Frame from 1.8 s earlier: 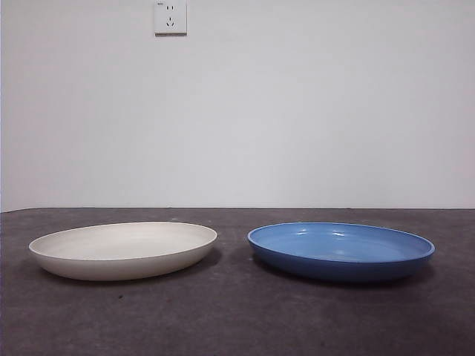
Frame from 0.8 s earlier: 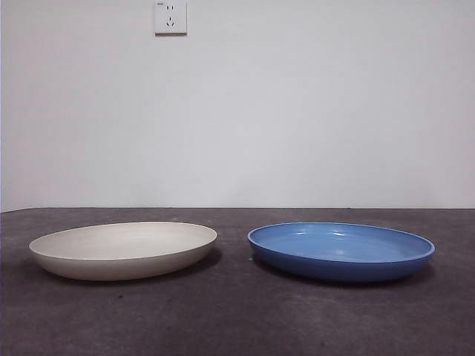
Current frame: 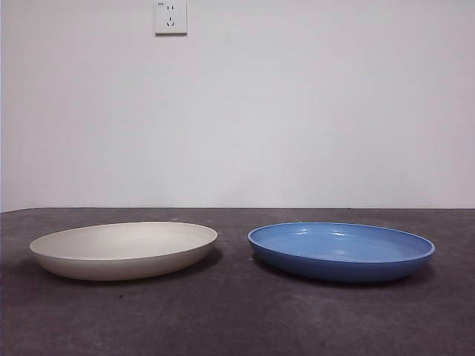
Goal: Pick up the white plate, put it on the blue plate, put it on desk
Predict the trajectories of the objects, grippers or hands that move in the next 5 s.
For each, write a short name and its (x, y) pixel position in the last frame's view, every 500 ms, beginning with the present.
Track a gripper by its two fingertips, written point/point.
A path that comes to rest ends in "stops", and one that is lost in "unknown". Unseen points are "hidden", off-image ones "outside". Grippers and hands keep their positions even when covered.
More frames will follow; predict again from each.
white plate: (123, 251) (123, 251) (123, 251) (123, 251) (123, 251) (126, 251) (132, 241) (155, 194) (227, 150) (307, 184) (337, 221)
left gripper: outside (0, 26)/(6, 13) (0, 86)/(40, 69) (16, 171)/(69, 154) (31, 227)/(81, 215) (46, 242)/(70, 238) (58, 226)/(65, 227) (82, 178)/(89, 179) (149, 141)/(155, 141) (221, 174)/(227, 174) (250, 208)/(256, 208)

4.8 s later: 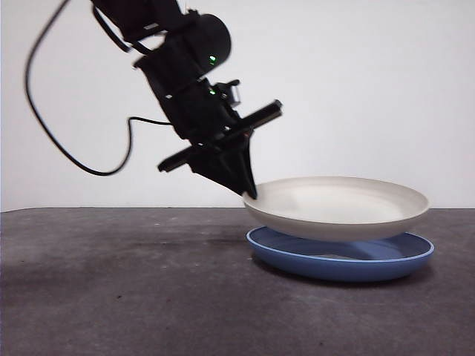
white plate: (336, 209) (338, 235) (338, 240) stops
left gripper: (249, 198)/(255, 198) (251, 220)/(257, 219) (245, 215)/(268, 209) (237, 188)/(276, 175) (202, 103)/(245, 82) (133, 21)/(175, 9) (100, 2)/(142, 0) stops
right gripper: outside outside outside outside outside outside outside outside (425, 126)/(474, 141) (403, 212)/(456, 224) (400, 241)/(440, 249)

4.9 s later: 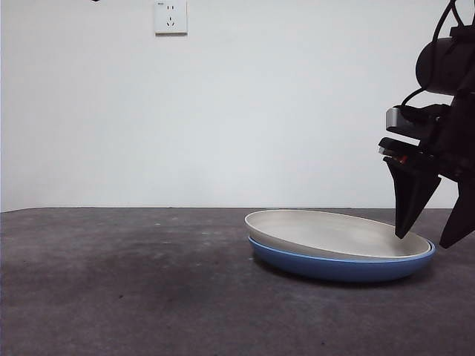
white plate: (338, 240) (338, 240) (338, 241) (340, 240) (334, 201) (296, 164) (258, 172) (241, 217) (238, 232) (239, 235) (240, 236)
blue plate: (341, 251) (341, 251) (341, 253) (344, 252) (338, 214) (299, 177) (260, 185) (244, 230) (241, 245) stops
right gripper: (399, 237)/(443, 247) (402, 249)/(433, 253) (410, 249)/(430, 249) (414, 243)/(430, 240) (406, 198)/(422, 195) (368, 164)/(382, 162) (331, 176)/(343, 175) (315, 218)/(327, 217) (313, 234)/(325, 233) (306, 229)/(330, 238) (313, 177)/(343, 189)

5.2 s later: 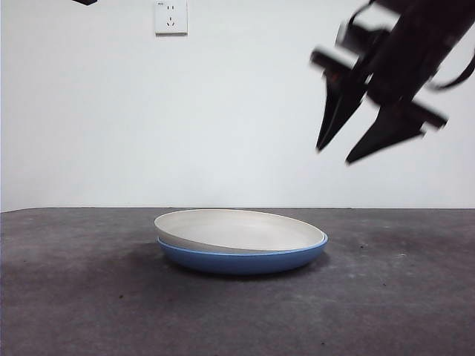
right gripper: (318, 151)/(348, 162) (369, 57)/(399, 79) (427, 0)/(460, 26) (425, 0)/(458, 19) (418, 0)/(451, 4) outside outside outside outside outside outside

